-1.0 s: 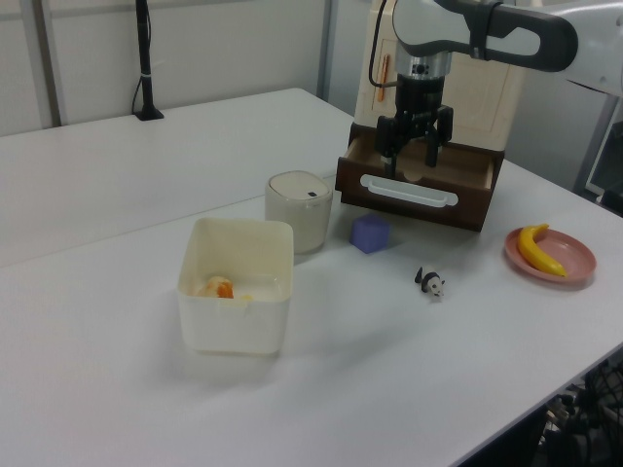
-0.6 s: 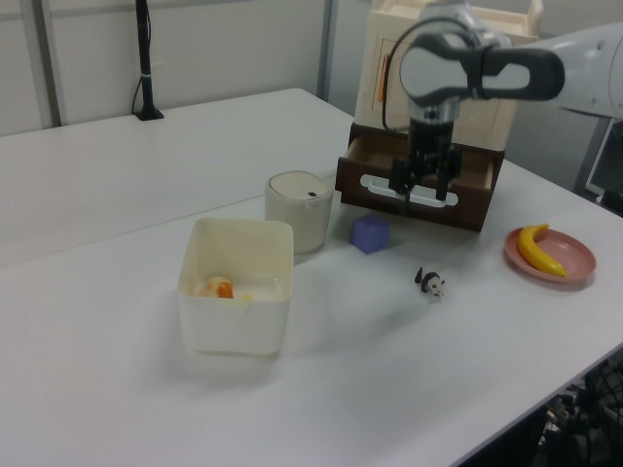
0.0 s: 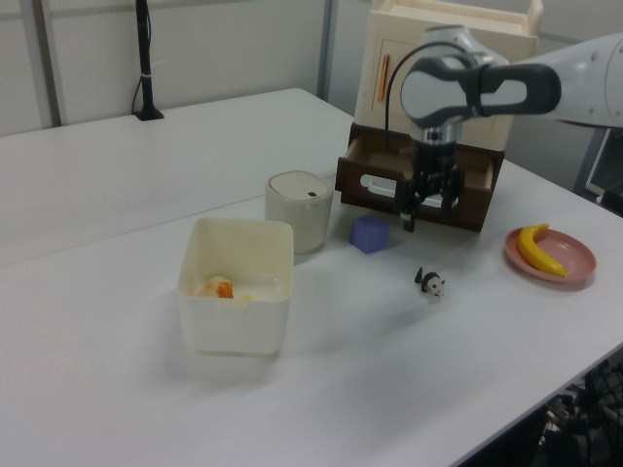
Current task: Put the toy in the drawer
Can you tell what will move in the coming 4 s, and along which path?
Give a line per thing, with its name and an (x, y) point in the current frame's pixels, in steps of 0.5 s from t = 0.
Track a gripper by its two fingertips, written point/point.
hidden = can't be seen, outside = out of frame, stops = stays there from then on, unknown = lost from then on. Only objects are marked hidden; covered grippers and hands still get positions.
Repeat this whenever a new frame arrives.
panda toy: (430, 282) (430, 282) (430, 280) (424, 240) (415, 122) (427, 150) (422, 173) stops
gripper: (445, 219)/(411, 229) (447, 252)/(414, 264) (450, 277)/(424, 289) (434, 243)/(421, 248) (421, 127)/(406, 127) (439, 150)/(426, 151) (440, 176)/(423, 179) (448, 141)/(413, 144) (438, 129)/(399, 127)

